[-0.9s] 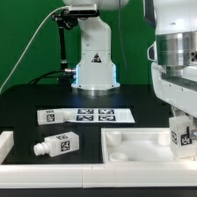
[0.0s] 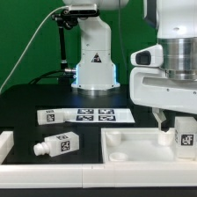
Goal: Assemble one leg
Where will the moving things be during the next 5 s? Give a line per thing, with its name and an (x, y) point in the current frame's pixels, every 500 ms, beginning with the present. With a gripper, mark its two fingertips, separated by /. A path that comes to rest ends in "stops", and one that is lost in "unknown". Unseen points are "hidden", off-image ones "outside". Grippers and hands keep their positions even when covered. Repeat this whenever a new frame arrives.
white tagged table leg: (186, 139) (186, 139) (185, 139) (184, 139) (184, 140) (185, 140) (185, 140) (180, 139) (167, 138) (175, 138) (182, 140)
white square tabletop: (148, 148) (148, 148) (148, 148) (148, 148) (148, 148) (148, 148) (148, 148) (145, 148) (136, 145) (142, 147) (147, 148)
gripper: (168, 131)/outside (163, 135)/outside (173, 135)/(190, 136) (173, 134)/(185, 138) (175, 133)/(179, 138) (162, 130)/(187, 139) (159, 130)/(195, 135) (148, 138)/(186, 140) (158, 138)/(176, 140) (171, 137)/(185, 141) (185, 139)/(190, 145)

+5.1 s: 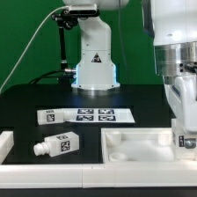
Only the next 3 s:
gripper: (185, 139)/(189, 145) (180, 138)/(191, 147) (172, 131)/outside (169, 137)/outside (177, 137)/(195, 139) (180, 136)/(192, 141) (185, 137)/(187, 143)

